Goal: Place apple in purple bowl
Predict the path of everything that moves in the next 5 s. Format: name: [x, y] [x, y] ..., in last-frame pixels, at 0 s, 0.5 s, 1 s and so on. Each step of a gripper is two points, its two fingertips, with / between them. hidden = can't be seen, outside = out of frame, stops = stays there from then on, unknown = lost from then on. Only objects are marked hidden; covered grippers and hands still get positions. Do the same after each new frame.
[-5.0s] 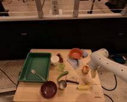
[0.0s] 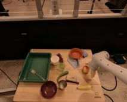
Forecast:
robot's right gripper: [92, 77]/[86, 65] [92, 77]/[86, 65] [92, 77]/[86, 65] [92, 77]/[85, 65] [92, 76]/[85, 65] [92, 76]/[84, 65] [92, 76]/[84, 66] [92, 76]/[83, 66] [92, 76]/[83, 66] stops

